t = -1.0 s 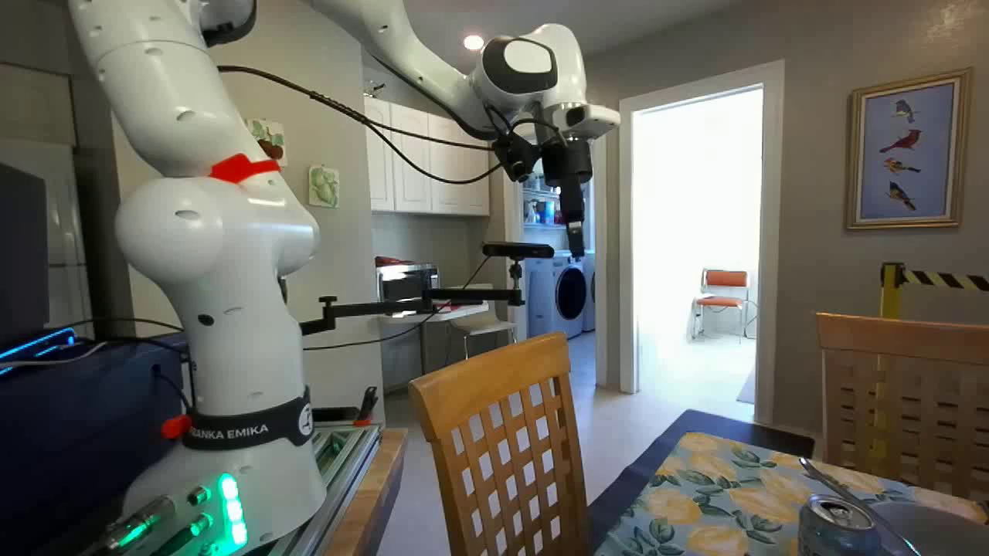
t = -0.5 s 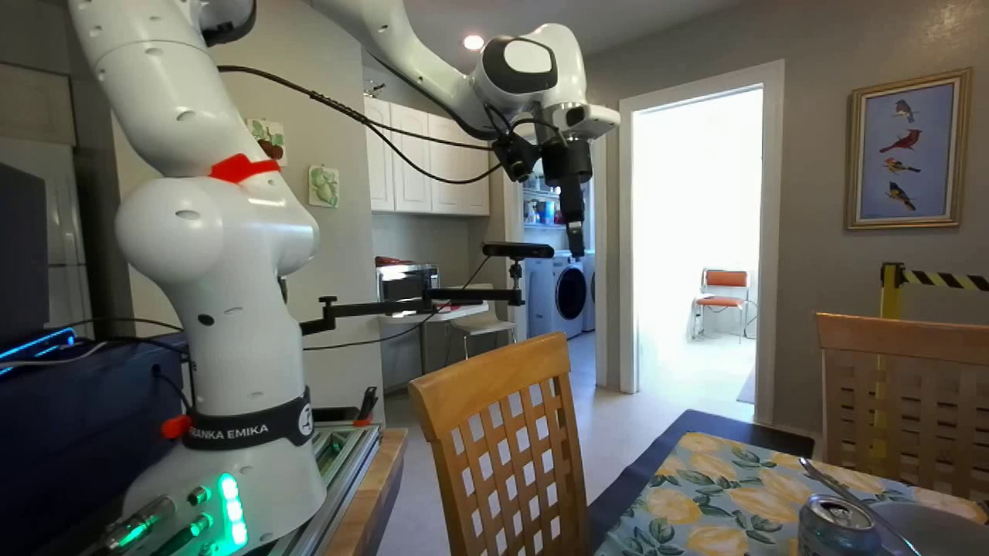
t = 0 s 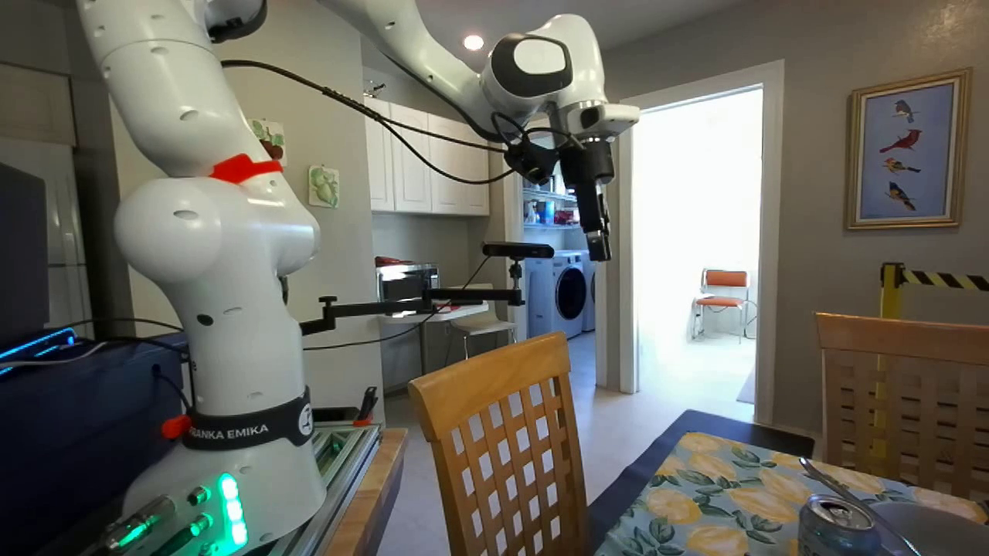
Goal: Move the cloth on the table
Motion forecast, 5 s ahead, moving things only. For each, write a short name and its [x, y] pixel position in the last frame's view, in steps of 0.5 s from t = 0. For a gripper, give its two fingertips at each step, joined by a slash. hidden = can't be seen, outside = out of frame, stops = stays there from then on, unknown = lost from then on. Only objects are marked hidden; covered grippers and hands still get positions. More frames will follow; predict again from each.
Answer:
gripper: [602, 259]/[607, 260] [626, 320]/[641, 309] [593, 411]/[614, 388] [589, 419]/[611, 395] [601, 428]/[626, 400] [606, 473]/[636, 439] [608, 518]/[640, 479] outside/[644, 521] outside/[650, 540] outside/[656, 553] outside

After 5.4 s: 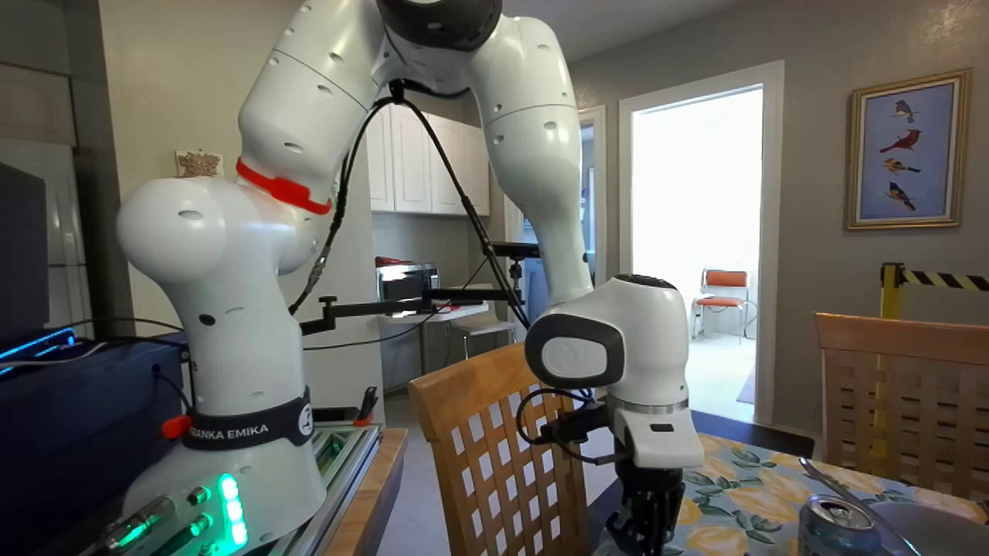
soda can: [838, 531] [846, 532] [855, 532] [877, 536] [929, 545] [960, 551] stops
gripper: outside outside [661, 537]/[662, 536] [684, 488]/[685, 488] [684, 481]/[685, 480] [671, 486]/[682, 479] [650, 487]/[691, 461] [632, 480]/[685, 449] [617, 477]/[668, 448] stops

